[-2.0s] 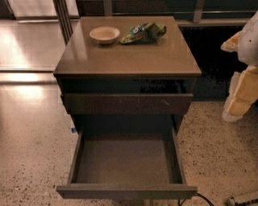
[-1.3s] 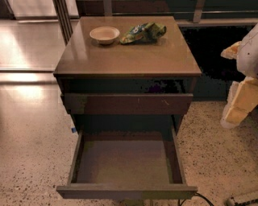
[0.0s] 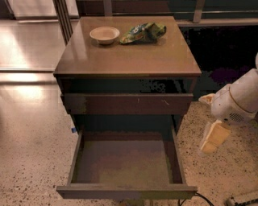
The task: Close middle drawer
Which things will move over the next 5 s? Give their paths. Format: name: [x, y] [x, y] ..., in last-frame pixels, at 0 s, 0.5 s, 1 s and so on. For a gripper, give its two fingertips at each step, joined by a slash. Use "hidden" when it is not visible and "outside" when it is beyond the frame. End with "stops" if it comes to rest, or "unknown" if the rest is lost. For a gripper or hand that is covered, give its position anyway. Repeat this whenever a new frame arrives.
robot gripper: [200, 100]/[202, 154] [191, 113]/[193, 166] [172, 132]/[174, 181] [170, 133]/[173, 182] [167, 136]/[170, 185] [161, 143]/[163, 190] [154, 149]/[158, 195] [152, 157]/[153, 186] [152, 164]/[152, 181] [151, 174]/[151, 181] [148, 189]/[148, 192]

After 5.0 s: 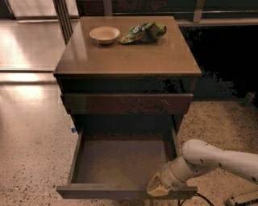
dark gray drawer: [126, 159] [126, 159] [126, 159] [126, 159] [126, 158] [126, 156] [126, 152] [126, 152] [126, 149] [126, 147] [126, 146]
robot gripper: [148, 189]/[148, 192] [148, 191]/[149, 194] [146, 196]/[146, 199] [143, 200]/[143, 203] [141, 198]/[141, 201] [141, 195]/[142, 198] [140, 189]/[141, 192] [140, 188]/[141, 191] [140, 185]/[141, 189] [140, 183]/[140, 186] [139, 180]/[140, 183]

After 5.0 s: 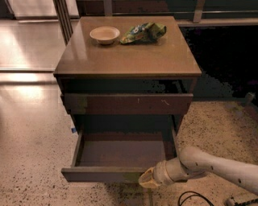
dark gray drawer: [126, 146] [126, 144] [126, 141] [126, 140] [126, 137] [127, 134] [127, 134] [127, 131] [127, 130] [127, 127] [127, 123]
robot gripper: [139, 180]/[140, 183] [140, 176]/[140, 179] [140, 173]/[140, 176] [140, 171]/[140, 174] [140, 168]/[140, 170] [141, 164]/[141, 167] [140, 162]/[141, 165] [140, 157]/[141, 160] [141, 153]/[141, 155] [141, 147]/[141, 150] [141, 143]/[141, 146]

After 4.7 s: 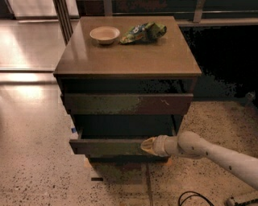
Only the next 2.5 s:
dark gray drawer: [127, 125] [127, 122] [127, 119] [127, 117] [127, 115] [127, 114]
robot gripper: [141, 145]/[141, 148] [141, 142]/[141, 145] [141, 138]/[141, 140] [140, 135]/[140, 137] [139, 134]/[140, 136] [140, 130]/[140, 133]

